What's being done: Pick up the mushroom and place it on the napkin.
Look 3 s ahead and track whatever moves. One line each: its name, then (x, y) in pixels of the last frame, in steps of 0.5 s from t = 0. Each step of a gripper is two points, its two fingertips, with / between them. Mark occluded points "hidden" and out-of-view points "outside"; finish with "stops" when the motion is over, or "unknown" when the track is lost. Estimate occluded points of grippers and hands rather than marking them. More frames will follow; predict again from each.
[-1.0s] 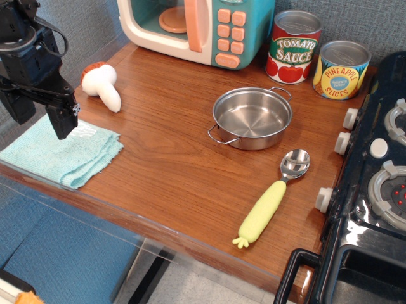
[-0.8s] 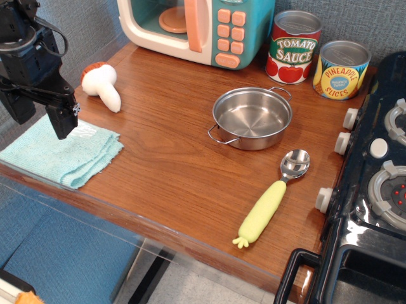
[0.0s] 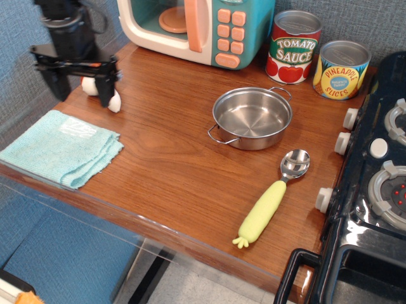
white toy mushroom with brown cap: (101, 85) (103, 85) (105, 83) (82, 90) (44, 114) (41, 127) (39, 139)
black robot gripper: (62, 100)/(105, 106) (83, 99)/(117, 101) (95, 105)/(116, 105) (64, 109)/(83, 113) (17, 131)/(36, 141) (10, 114)/(37, 126) (2, 98)/(39, 111)

